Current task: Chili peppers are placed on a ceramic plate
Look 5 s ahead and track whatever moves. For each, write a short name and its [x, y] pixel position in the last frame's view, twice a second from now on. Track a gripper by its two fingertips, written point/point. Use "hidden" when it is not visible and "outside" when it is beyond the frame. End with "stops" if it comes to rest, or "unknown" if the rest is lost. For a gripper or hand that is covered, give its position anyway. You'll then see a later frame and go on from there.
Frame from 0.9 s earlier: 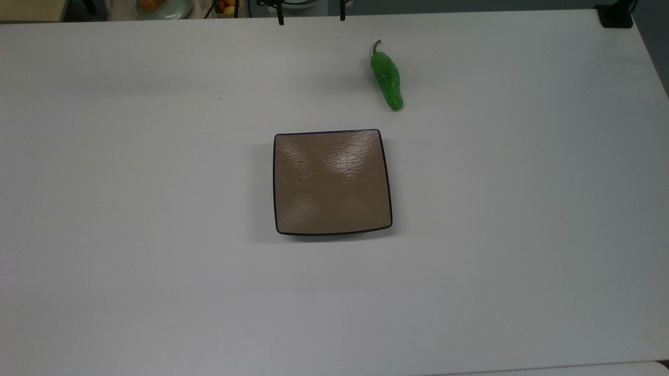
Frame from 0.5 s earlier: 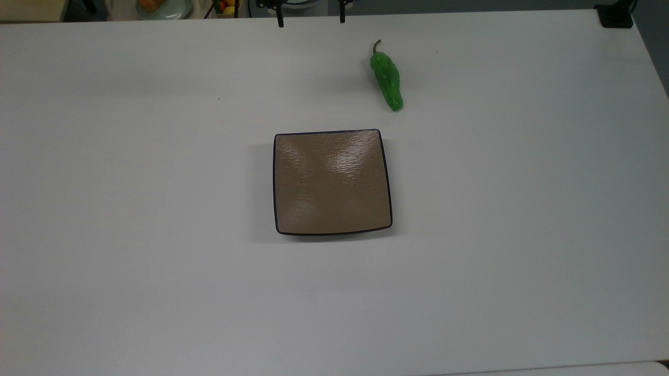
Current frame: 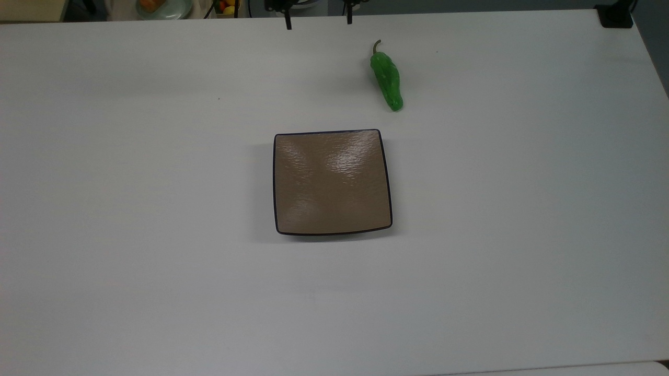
green chili pepper: [387, 78] [387, 78] [387, 78] [387, 78] [387, 78] [386, 79] [385, 75] [368, 81] [343, 118] [331, 161] [332, 183]
gripper: [292, 27]/[347, 21] [337, 29]/[384, 14] [352, 35]/[392, 19] [353, 61]/[390, 46] [363, 82]/[399, 69] [373, 82]/[392, 75] [376, 76]/[393, 70] [355, 74]/[377, 69] [325, 114]/[348, 111] [322, 159]/[344, 156] [322, 181]/[344, 179]

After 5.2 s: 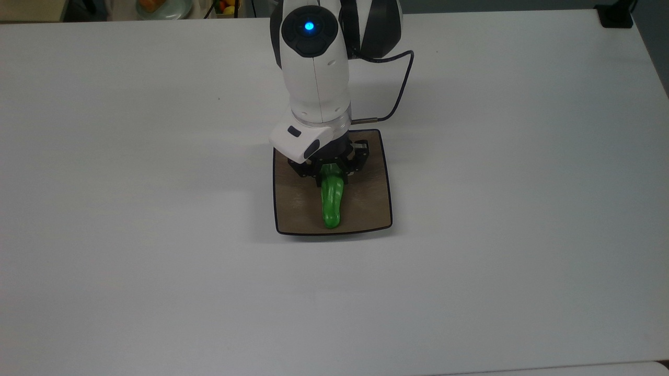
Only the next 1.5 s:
gripper: [321, 183]/[345, 181] [310, 181]/[357, 176] [300, 120]/[353, 114] [290, 32]/[348, 27]

